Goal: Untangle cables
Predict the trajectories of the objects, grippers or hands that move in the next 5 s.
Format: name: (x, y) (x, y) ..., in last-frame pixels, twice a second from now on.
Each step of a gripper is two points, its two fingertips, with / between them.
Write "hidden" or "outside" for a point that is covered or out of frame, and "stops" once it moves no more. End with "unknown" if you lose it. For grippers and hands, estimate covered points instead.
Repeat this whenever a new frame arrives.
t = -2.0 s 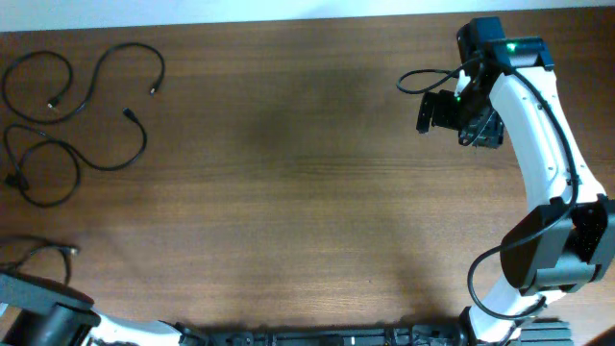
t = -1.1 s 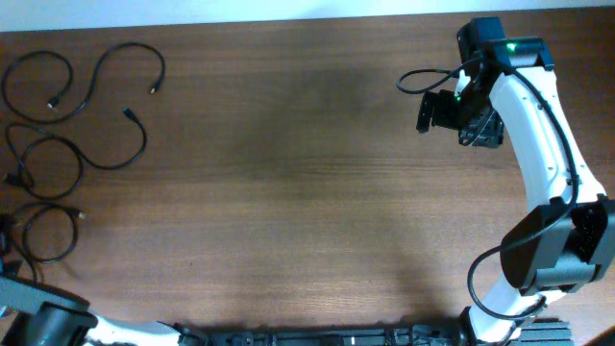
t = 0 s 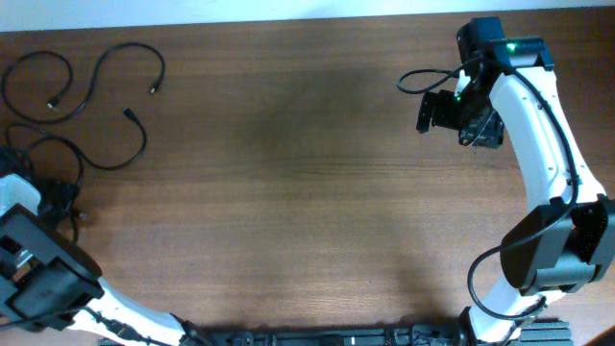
black cable with gold-tipped plug: (40, 238) (40, 240) (48, 247) (56, 255) (63, 256) (69, 254) stops
left gripper: (73, 215)/(61, 221) (75, 225)/(65, 233) (95, 231)/(85, 237) (115, 236)/(104, 241) (142, 197)/(132, 209) (173, 129)/(167, 154) (146, 154)/(202, 162) stops
right gripper: (422, 133)/(467, 144) (422, 133)/(467, 144) (422, 133)/(467, 144) (422, 133)/(467, 144) (422, 133)/(467, 144) (422, 133)/(467, 144) (413, 126)/(458, 140) (459, 199)/(466, 171) (463, 258)/(461, 220) (460, 245)/(486, 227) (459, 215)/(519, 223)

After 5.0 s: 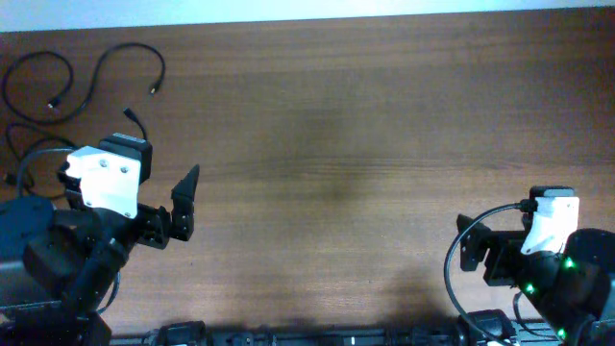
left gripper: (146, 156)/(199, 164) (146, 156)/(199, 164) (146, 156)/(199, 164) (146, 156)/(199, 164) (146, 156)/(199, 164) (146, 156)/(199, 164) (146, 156)/(199, 164) (148, 157)/(202, 166) (152, 167)/(206, 178) (165, 208)/(224, 231) (188, 198)/(248, 226)
right gripper: (459, 215)/(519, 223) (439, 189)/(499, 182) (431, 188)/(489, 180) (429, 188)/(485, 182) (433, 189)/(487, 184) (433, 189)/(489, 184) stops

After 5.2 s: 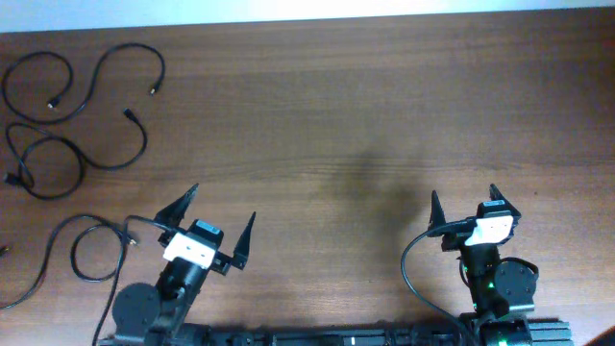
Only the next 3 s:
left gripper: (198, 184)/(256, 211) (176, 193)/(232, 202) (163, 199)/(218, 197) stops

